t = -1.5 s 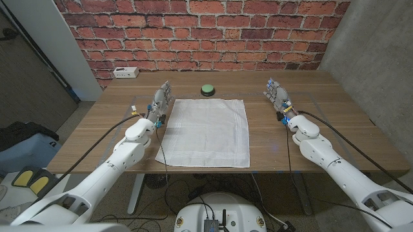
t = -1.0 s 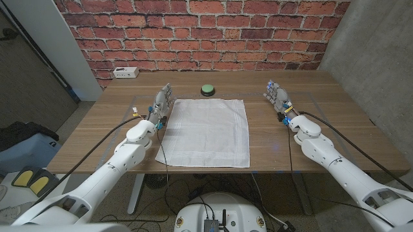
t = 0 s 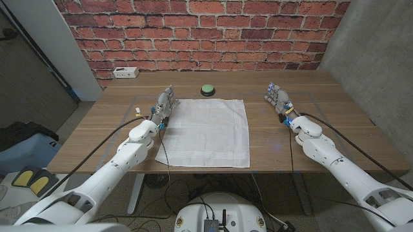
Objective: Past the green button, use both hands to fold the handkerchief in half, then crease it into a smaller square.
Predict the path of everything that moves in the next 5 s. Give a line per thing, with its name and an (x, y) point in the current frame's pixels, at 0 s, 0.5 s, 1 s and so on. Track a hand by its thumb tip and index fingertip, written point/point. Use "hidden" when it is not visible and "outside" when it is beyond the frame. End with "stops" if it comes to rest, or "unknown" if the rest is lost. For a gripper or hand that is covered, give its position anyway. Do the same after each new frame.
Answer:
left robot hand: (178, 101)/(172, 86) (177, 95)/(172, 85) (177, 90)/(173, 84) (176, 84)/(174, 83) (179, 86)/(174, 83) (182, 89)/(175, 84) (184, 93)/(176, 87) (186, 95)/(177, 88) (187, 98)/(177, 90) (188, 101)/(177, 91) (189, 104)/(178, 93)
right robot hand: (265, 97)/(270, 84) (265, 96)/(269, 84) (266, 96)/(268, 83) (266, 96)/(267, 83) (267, 96)/(266, 85) (266, 95)/(264, 86) (260, 90)/(263, 87) (257, 93)/(261, 89) (254, 95)/(259, 92) (252, 98)/(257, 93) (250, 101)/(256, 95)

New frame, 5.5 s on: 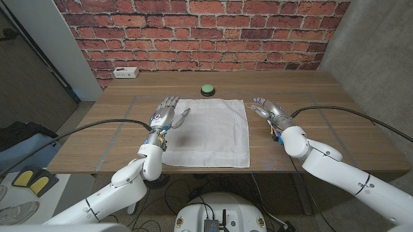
left robot hand: (190, 109)/(179, 97) (189, 113)/(180, 101) (188, 117)/(179, 105) (186, 121)/(177, 109) (184, 126)/(175, 113) (180, 132)/(172, 118) (177, 135)/(170, 121) (175, 140)/(168, 124) (173, 145)/(167, 127) (171, 149)/(166, 130) (170, 150)/(165, 133)
right robot hand: (248, 106)/(254, 99) (247, 111)/(254, 103) (247, 115)/(254, 106) (248, 120)/(254, 110) (248, 124)/(254, 113) (248, 128)/(253, 117) (248, 133)/(252, 121) (249, 138)/(252, 126) (250, 143)/(251, 130) (250, 148)/(249, 135) (250, 151)/(249, 138)

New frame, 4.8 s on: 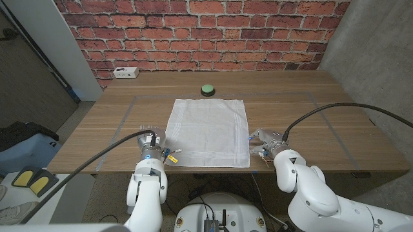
white handkerchief: (206, 133) (206, 133) (206, 133) (206, 133) (205, 133) (207, 131) (208, 131) (210, 129) (213, 128) (215, 126) (217, 123)
left robot hand: (170, 150)/(165, 132) (169, 151)/(165, 135) (169, 152)/(165, 137) (168, 152)/(165, 139) (169, 148)/(166, 137) (172, 145)/(170, 136) (176, 143)/(174, 135) (177, 141)/(175, 134) (178, 139)/(175, 133) (178, 137)/(175, 131) (177, 135)/(174, 128)
right robot hand: (250, 151)/(249, 138) (249, 152)/(248, 138) (248, 153)/(246, 137) (247, 153)/(245, 137) (244, 153)/(242, 140) (244, 155)/(240, 143) (243, 156)/(239, 144) (243, 155)/(241, 145) (244, 153)/(243, 146) (246, 150)/(245, 145) (253, 145)/(251, 141)

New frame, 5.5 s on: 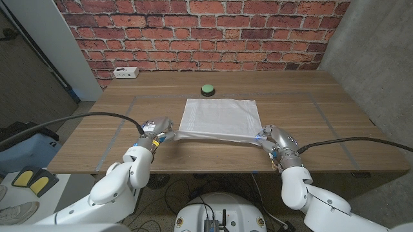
left robot hand: (176, 133)/(172, 126) (177, 129)/(173, 125) (179, 126)/(174, 123) (181, 132)/(178, 126) (183, 138)/(181, 130) (185, 141)/(184, 133) (187, 143)/(186, 135) (187, 145)/(185, 137) (186, 143)/(185, 135) (187, 141)/(186, 134) (186, 136)/(184, 131)
right robot hand: (259, 140)/(257, 136) (260, 136)/(260, 131) (260, 131)/(260, 126) (259, 128)/(259, 123) (258, 126)/(258, 121) (259, 125)/(258, 120) (259, 124)/(259, 120) (259, 124)/(259, 119) (259, 124)/(259, 119) (259, 124)/(259, 120) (262, 124)/(262, 120)

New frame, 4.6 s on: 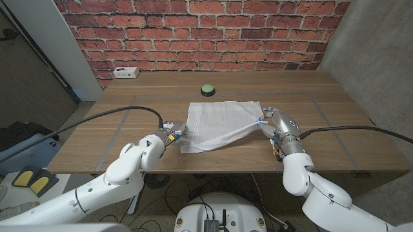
white handkerchief: (222, 124) (223, 123) (225, 121) (226, 119) (226, 118) (226, 116) (226, 114) (226, 113) stops
left robot hand: (188, 140)/(187, 133) (185, 135)/(184, 130) (184, 128)/(181, 124) (184, 120)/(180, 117) (184, 111)/(179, 107) (183, 104)/(179, 101) (183, 100)/(180, 97) (184, 97)/(181, 94) (186, 95)/(183, 92) (190, 94)/(187, 92) (191, 96)/(188, 93)
right robot hand: (259, 124)/(259, 120) (263, 124)/(263, 120) (270, 122)/(269, 118) (269, 116)/(268, 112) (267, 109)/(267, 105) (266, 104)/(265, 100) (263, 101)/(263, 98) (262, 99)/(262, 96) (261, 98)/(261, 94) stops

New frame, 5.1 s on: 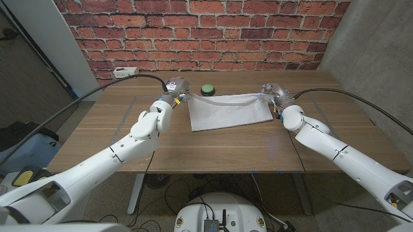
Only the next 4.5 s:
left robot hand: (191, 96)/(188, 93) (190, 99)/(187, 96) (187, 99)/(187, 93) (183, 100)/(181, 85) (196, 97)/(189, 87) (202, 100)/(196, 92) (207, 104)/(200, 95) (210, 113)/(203, 100) (210, 121)/(204, 105) (207, 126)/(205, 109)
right robot hand: (259, 96)/(259, 93) (257, 95)/(258, 92) (256, 95)/(254, 87) (256, 92)/(254, 84) (253, 93)/(252, 86) (250, 95)/(250, 88) (248, 98)/(248, 93) (247, 101)/(248, 97) stops

